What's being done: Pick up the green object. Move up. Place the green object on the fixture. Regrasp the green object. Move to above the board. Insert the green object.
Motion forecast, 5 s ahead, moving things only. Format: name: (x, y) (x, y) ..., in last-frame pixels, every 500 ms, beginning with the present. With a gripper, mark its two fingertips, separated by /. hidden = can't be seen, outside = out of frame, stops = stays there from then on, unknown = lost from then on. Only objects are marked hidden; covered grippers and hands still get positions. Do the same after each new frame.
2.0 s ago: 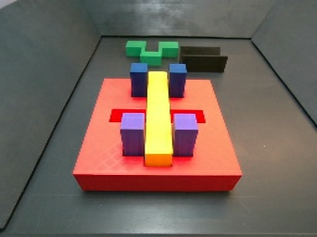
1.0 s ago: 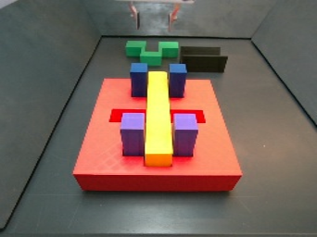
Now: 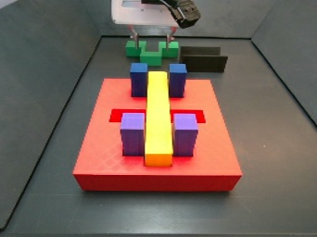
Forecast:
green arch-shaped block: (152, 52) (151, 52) (150, 52) (149, 52) (149, 53) (149, 53) (149, 41) (157, 32) (169, 25) (181, 22) (193, 25)
gripper: (166, 49)/(138, 48) (164, 56)/(136, 55) (163, 59)/(135, 58) (153, 59)/(141, 59) (154, 61)/(142, 60) (153, 61)/(141, 60) (153, 47)/(140, 46) (162, 38)/(148, 37) (175, 26)/(161, 26) (187, 18)/(172, 21) (202, 18)/(187, 21)

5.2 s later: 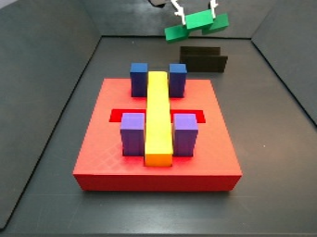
green arch-shaped block: (197, 26) (202, 36) (205, 44) (208, 47) (208, 48) (206, 45) (206, 41) (207, 46) (208, 49) stops
gripper: (206, 19)/(190, 23) (213, 30)/(198, 33) (215, 40)/(201, 42) (219, 43)/(204, 45) (218, 45)/(204, 47) (217, 39)/(202, 41) (218, 35)/(204, 35) (218, 39)/(203, 39) (230, 32)/(198, 33) (239, 5)/(203, 7) (239, 3)/(203, 2)

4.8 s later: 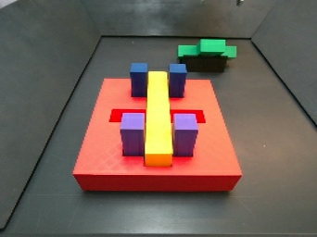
gripper: (239, 1)/(203, 1) (238, 5)/(204, 2) (238, 7)/(205, 2) (237, 7)/(205, 2) (240, 16)/(207, 12) (244, 18)/(210, 15) (248, 15)/(211, 18) (245, 16)/(206, 22) (241, 35)/(204, 37) (242, 34)/(205, 36) (238, 35)/(201, 36)

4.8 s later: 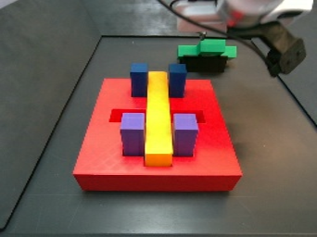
gripper: (239, 34)/(203, 36) (238, 34)/(202, 35) (237, 35)/(202, 37) (236, 35)/(201, 38) (232, 37)/(198, 41) (231, 42)/(198, 46) (230, 43)/(197, 46) (231, 46)/(198, 47) (232, 49)/(200, 49) (233, 47)/(202, 47) (225, 45)/(210, 45)

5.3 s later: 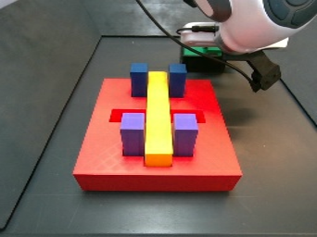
green arch-shaped block: (212, 48) (212, 48) (219, 30) hidden hidden hidden (162, 0) (158, 0) (159, 0) (171, 7) (177, 17)
gripper: (224, 45)/(210, 45) (224, 45)/(210, 45) (229, 35)/(214, 34) outside outside outside outside outside outside outside outside

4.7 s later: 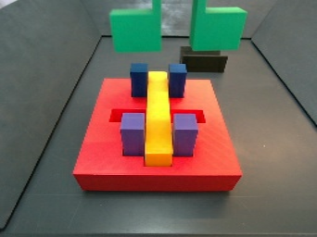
green arch-shaped block: (178, 12) (177, 21) (172, 32) (167, 43) (162, 55) (161, 68) (158, 78) (157, 78) (160, 90) (162, 91) (159, 93)
gripper: outside outside (183, 12)/(153, 14) (177, 26)/(148, 28) (175, 36)/(148, 37) (173, 48)/(145, 49) (171, 62)/(145, 62) (169, 63)/(143, 63) (172, 76)/(148, 75) (175, 77)/(151, 76) (168, 80)/(145, 78)

